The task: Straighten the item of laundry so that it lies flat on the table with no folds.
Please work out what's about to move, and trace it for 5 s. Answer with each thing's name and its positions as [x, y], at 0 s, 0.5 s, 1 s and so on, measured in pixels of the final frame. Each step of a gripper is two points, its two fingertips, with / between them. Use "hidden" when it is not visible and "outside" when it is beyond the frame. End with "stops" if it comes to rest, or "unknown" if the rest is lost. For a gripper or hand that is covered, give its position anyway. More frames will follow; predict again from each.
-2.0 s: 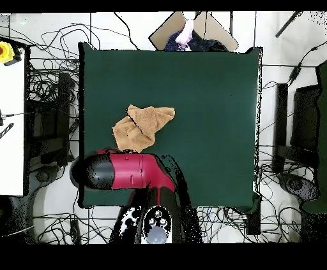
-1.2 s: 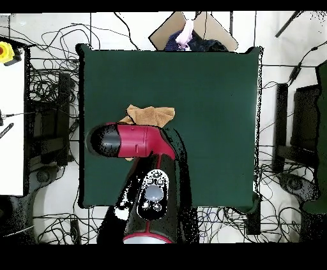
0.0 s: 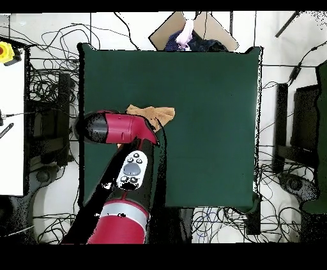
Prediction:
gripper: [120, 117]/[129, 118] [122, 119]/[131, 120] [122, 122]/[131, 123] [119, 122]/[128, 123] [117, 121]/[126, 123] [119, 122]/[127, 124] [117, 134]/[125, 135] [109, 141]/[118, 143] [108, 141]/[117, 142] [113, 140]/[121, 141] [119, 139]/[128, 141]

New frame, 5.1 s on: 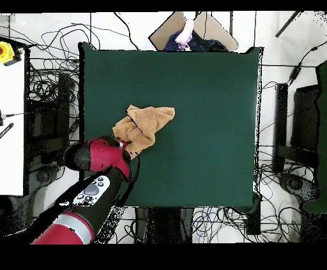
tan towel: [141, 128] [142, 127] [143, 126] [143, 126] [143, 126] [143, 126] [144, 123] [146, 120] [145, 121] [139, 123] [139, 128]
gripper: [120, 139]/[128, 141] [124, 139]/[132, 141] [124, 136]/[132, 139] [127, 135]/[132, 137] [130, 136]/[130, 136] [129, 135]/[129, 135] [129, 128]/[129, 128] [134, 123]/[134, 123] [130, 129]/[130, 129] [119, 143]/[119, 143] [133, 142]/[133, 142]

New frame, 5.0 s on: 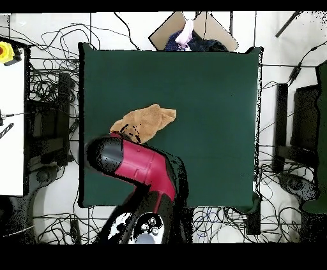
tan towel: [139, 128] [151, 133] [160, 139] [166, 141] [168, 142] [167, 141] [166, 141] [165, 140] [165, 141] [171, 145] [173, 146]
gripper: [132, 142]/[132, 142] [157, 141]/[157, 141] [181, 147]/[181, 147] [195, 150]/[195, 150] [191, 157]/[191, 157] [179, 154]/[187, 157] [171, 150]/[180, 152] [164, 144]/[173, 146] [161, 136]/[161, 136] [153, 130]/[153, 130] [155, 133]/[155, 133]

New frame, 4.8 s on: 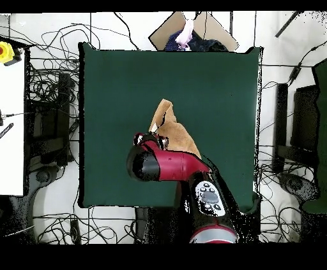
gripper: [152, 133]/[152, 133] [158, 133]/[158, 133] [156, 135]/[156, 135] [147, 141]/[147, 141] [145, 146]/[145, 146] [151, 146]/[151, 146] [158, 141]/[158, 141] [168, 138]/[168, 138] [166, 142]/[166, 142] [164, 144]/[164, 144] [162, 146]/[162, 146]

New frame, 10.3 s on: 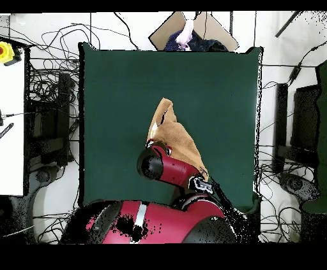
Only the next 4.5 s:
tan towel: [173, 146] [173, 146] [173, 146] [173, 145] [170, 143] [166, 142] [163, 140] [168, 135] [175, 131] [183, 131]
gripper: [162, 143]/[162, 143] [162, 143]/[162, 143] [161, 143]/[161, 143] [162, 142]/[162, 142] [158, 139]/[158, 139] [150, 142]/[150, 142] [152, 136]/[152, 136] [175, 122]/[175, 122] [207, 123]/[207, 123] [221, 128]/[221, 128]

